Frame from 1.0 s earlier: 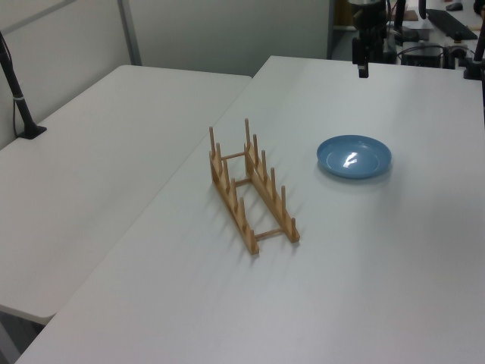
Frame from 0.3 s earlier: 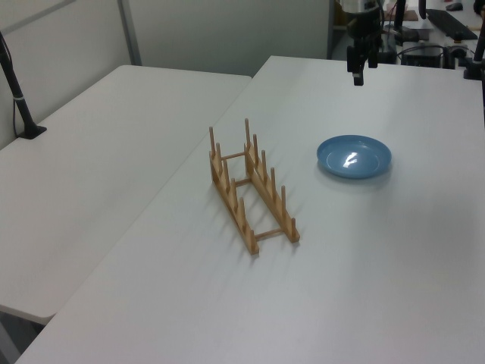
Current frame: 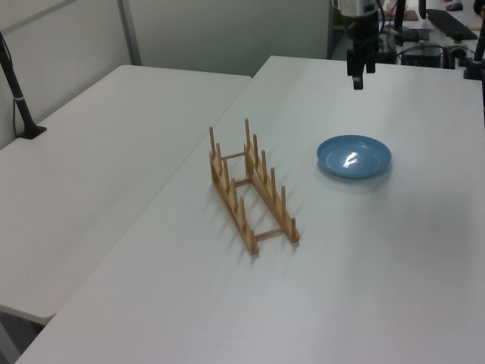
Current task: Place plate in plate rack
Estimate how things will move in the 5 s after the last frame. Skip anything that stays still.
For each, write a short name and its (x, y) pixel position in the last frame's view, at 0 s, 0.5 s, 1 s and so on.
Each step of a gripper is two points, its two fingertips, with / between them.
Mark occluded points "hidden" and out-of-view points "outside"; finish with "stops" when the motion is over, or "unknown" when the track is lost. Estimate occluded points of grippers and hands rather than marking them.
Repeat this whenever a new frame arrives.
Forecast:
blue plate: (354, 157) (354, 157) (354, 157) (350, 158) (343, 153) (317, 102) (282, 65) (240, 69) (228, 98) (233, 122) (241, 134)
wooden plate rack: (252, 193) (252, 193) (252, 193) (252, 193) (252, 193) (252, 193) (252, 193) (252, 193) (252, 193) (254, 192) (261, 186)
gripper: (371, 73)/(359, 89) (359, 109)/(350, 120) (359, 133)/(354, 142) (355, 143)/(354, 145) (352, 138)/(351, 140) (331, 77)/(330, 78) (297, 37)/(296, 38) (261, 33)/(260, 35) (247, 62)/(246, 64) (250, 86)/(250, 88) (257, 99)/(257, 102)

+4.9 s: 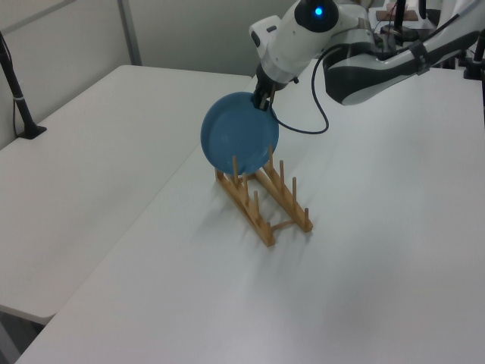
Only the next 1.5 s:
gripper: (256, 97)/(255, 99) (262, 94)/(255, 113) (290, 112)/(272, 133) (351, 83)/(335, 101)

